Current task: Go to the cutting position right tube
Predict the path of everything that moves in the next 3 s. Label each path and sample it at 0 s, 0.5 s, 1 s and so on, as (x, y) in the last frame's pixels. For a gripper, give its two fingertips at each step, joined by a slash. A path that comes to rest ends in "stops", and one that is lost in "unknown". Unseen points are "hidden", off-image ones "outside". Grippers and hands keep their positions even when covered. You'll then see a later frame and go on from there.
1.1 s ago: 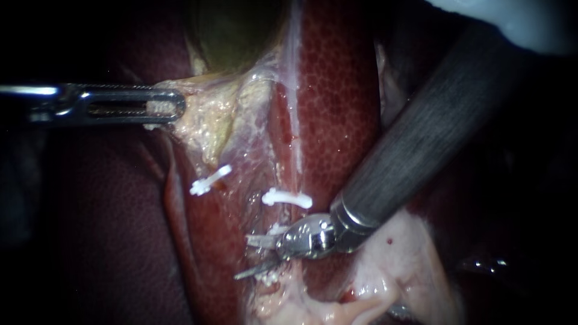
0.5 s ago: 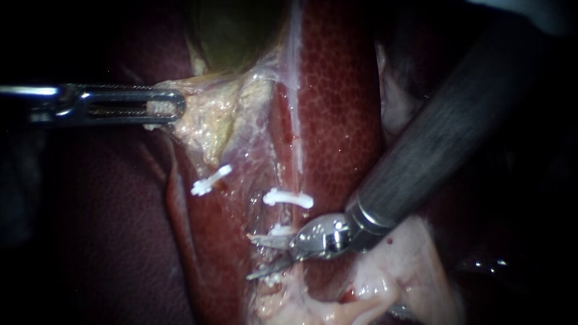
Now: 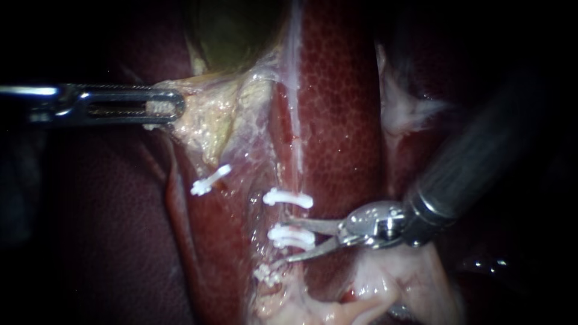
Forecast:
thin pink tube with white clips: (296, 200) (295, 200) (294, 201) (290, 202) (286, 202) (286, 206) (285, 210)
right gripper (curved scissors): (283, 220)/(272, 265) (290, 214)/(273, 251) (295, 211)/(275, 242) (283, 217)/(272, 244) (253, 211)/(253, 241) (252, 217)/(255, 246) (252, 223)/(258, 250)

